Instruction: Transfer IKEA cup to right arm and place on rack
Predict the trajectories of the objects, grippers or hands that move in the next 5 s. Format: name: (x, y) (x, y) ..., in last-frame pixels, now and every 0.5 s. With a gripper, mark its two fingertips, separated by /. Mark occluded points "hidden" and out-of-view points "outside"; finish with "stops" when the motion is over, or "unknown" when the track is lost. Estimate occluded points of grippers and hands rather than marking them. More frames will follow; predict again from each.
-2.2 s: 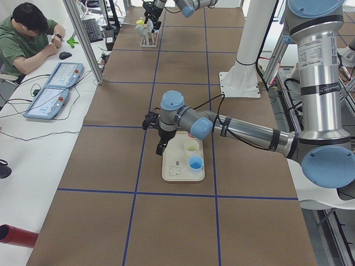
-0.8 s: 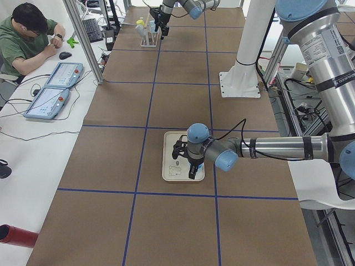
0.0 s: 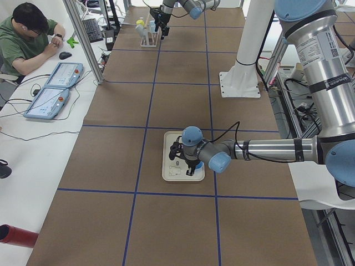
light blue cup: (196, 164) (186, 159) (176, 154) (166, 149) hidden hidden hidden hidden (163, 38) (167, 38) (167, 38)
robot's left gripper: (192, 173)/(194, 167) (193, 167)/(193, 167) (186, 166)/(186, 166) (164, 156)/(165, 155) (150, 122)/(150, 121) (151, 87)/(151, 87) (157, 62)/(157, 62) (161, 51)/(161, 51) (164, 49)/(164, 49) (168, 48)/(168, 48) (169, 48)/(169, 48)
robot's right gripper: (162, 40)/(156, 32) (162, 40)/(156, 33) (162, 40)/(156, 33) (161, 41)/(155, 34) (159, 41)/(152, 35) (155, 44)/(147, 37) (159, 49)/(150, 41) (167, 54)/(156, 47) (171, 55)/(160, 47) stops

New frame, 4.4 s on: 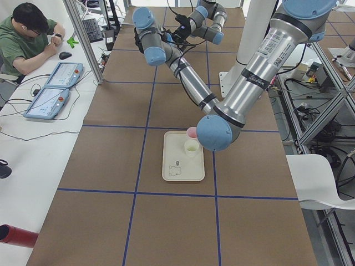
robot's left gripper: (168, 48)/(167, 48) (169, 48)/(169, 48) (169, 48)/(169, 48) (170, 48)/(169, 48) (170, 49)/(170, 48) (170, 49)/(170, 48) (170, 49)/(170, 48) (170, 49)/(170, 48) (170, 48)/(170, 48) (171, 53)/(168, 44) (164, 54)/(159, 39)

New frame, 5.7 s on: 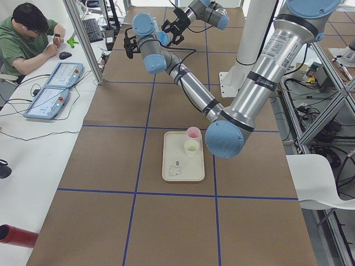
light blue cup: (163, 38) (159, 28) (155, 18) (154, 8) (154, 1) (155, 5) (154, 9) (154, 12) (154, 15) stops
robot's left gripper: (148, 81)/(147, 64) (142, 109)/(147, 94) (139, 122)/(147, 109) (141, 123)/(149, 109) stops
robot's right gripper: (163, 45)/(157, 37) (159, 36)/(152, 29) (159, 20)/(152, 15) (158, 4)/(151, 3) outside outside/(150, 1) (156, 2)/(149, 5) (156, 5)/(150, 7) (156, 7)/(150, 9) (156, 8)/(150, 10) (155, 10)/(149, 12)

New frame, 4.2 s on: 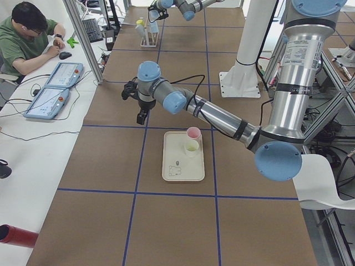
light blue cup: (154, 16) (153, 17) (153, 18) (153, 18) (153, 19) (153, 19) (157, 26) (161, 32) (169, 32) (178, 31) (186, 31)

